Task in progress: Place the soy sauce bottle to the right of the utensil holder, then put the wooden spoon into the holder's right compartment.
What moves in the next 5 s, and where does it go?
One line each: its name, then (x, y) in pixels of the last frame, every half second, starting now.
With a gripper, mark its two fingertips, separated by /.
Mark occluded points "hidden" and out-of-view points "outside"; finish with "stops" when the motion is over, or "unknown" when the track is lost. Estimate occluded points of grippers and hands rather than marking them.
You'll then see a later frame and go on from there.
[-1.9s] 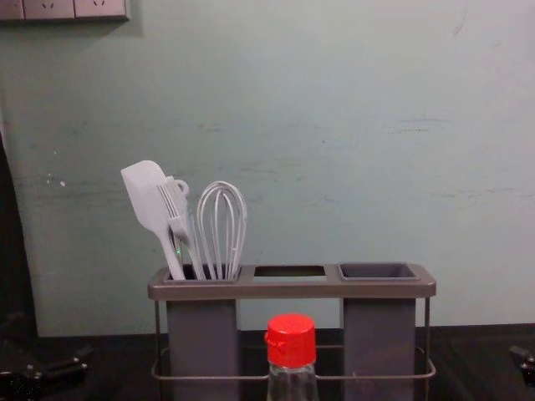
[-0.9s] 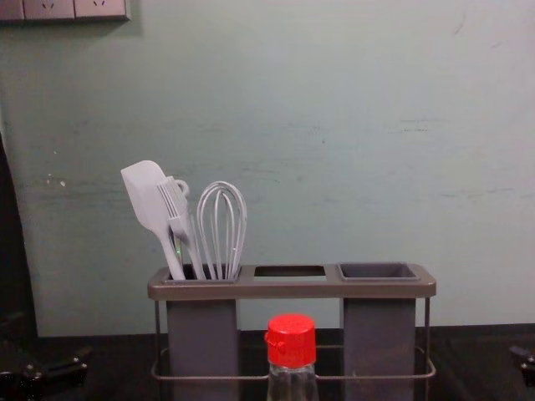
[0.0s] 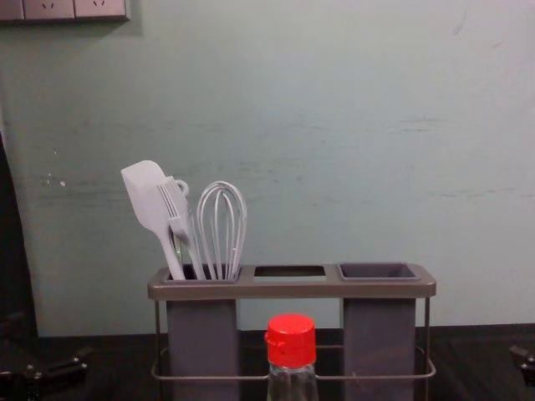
right gripper: (513, 356)/(533, 322) (513, 356)/(533, 322) (516, 344)/(533, 311) outside outside (476, 399)/(492, 399) (460, 399)/(464, 348) (397, 391)/(416, 329) (323, 379)/(364, 321) (250, 367)/(313, 313) (237, 361)/(298, 313)

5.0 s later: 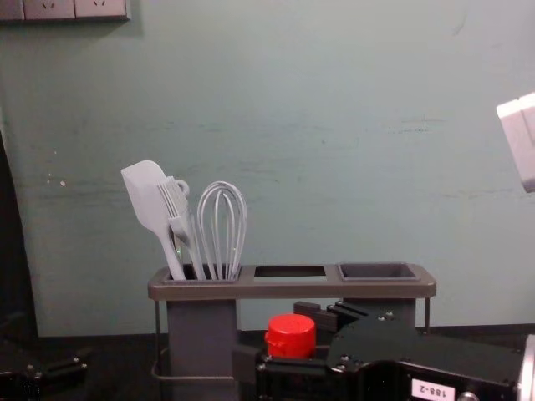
soy sauce bottle with red cap: (293, 384) (293, 384) (295, 383) (298, 382) (301, 381) (360, 377) (502, 388) hidden hidden (525, 347) (487, 323)
right gripper: (237, 361)/(298, 313) (230, 364)/(292, 315) (237, 358)/(288, 317) (243, 353)/(283, 319) (250, 347)/(279, 322) (304, 334)/(333, 310) (438, 358)/(466, 333) outside outside (513, 248)/(533, 241) (455, 246)/(479, 237)

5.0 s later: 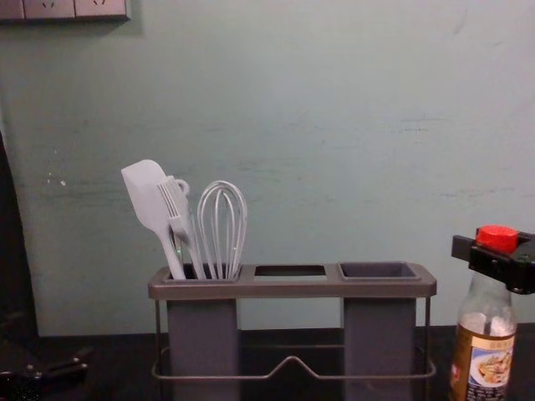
soy sauce bottle with red cap: (487, 323) (478, 330) (475, 334) (477, 337) (480, 336) (476, 339) stops
right gripper: (455, 246)/(479, 237) (444, 256)/(467, 247) (440, 261)/(463, 252) (441, 266)/(465, 256) (444, 265)/(467, 256) (441, 266)/(469, 254) (439, 263)/(480, 246) (437, 260)/(491, 239) (453, 221)/(506, 199) (440, 239)/(496, 211) (405, 301)/(468, 265)

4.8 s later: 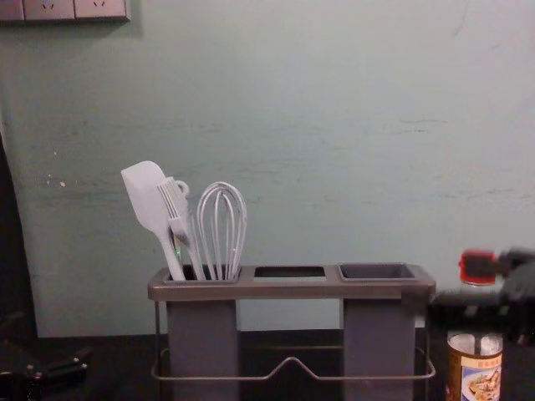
right gripper: (405, 301)/(468, 265) outside outside outside outside outside outside outside outside outside (385, 399)/(405, 399)

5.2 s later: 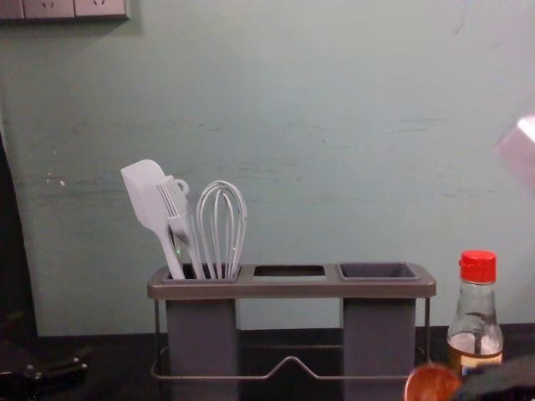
wooden spoon: (433, 391) (463, 341) (452, 281) (433, 214) (405, 140) (396, 119) (382, 157) (375, 200) (381, 250) (382, 275) (381, 279)
right gripper: (385, 399)/(405, 399) (401, 282)/(422, 274) (395, 202)/(416, 198) (382, 124)/(402, 124) (352, 54)/(372, 57) (349, 31)/(368, 34) (334, 71)/(353, 73) (329, 118)/(348, 118) (337, 176)/(356, 174) (339, 205)/(358, 201) (338, 212)/(359, 207)

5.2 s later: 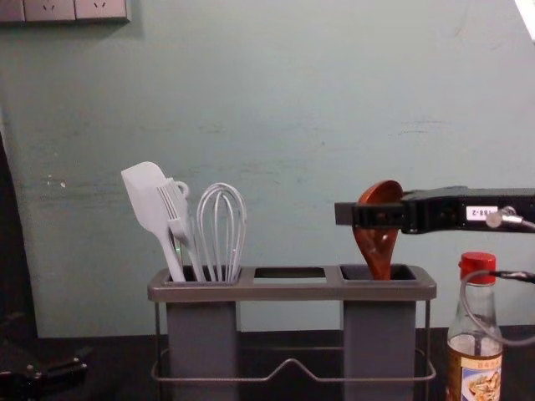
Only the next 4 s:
wooden spoon: (381, 280) (354, 274) stops
right gripper: (337, 214)/(359, 209) (336, 219)/(385, 204) (355, 214)/(410, 196) (382, 226)/(440, 205) (441, 306)/(493, 278) (488, 375)/(533, 341) (485, 393)/(533, 359) stops

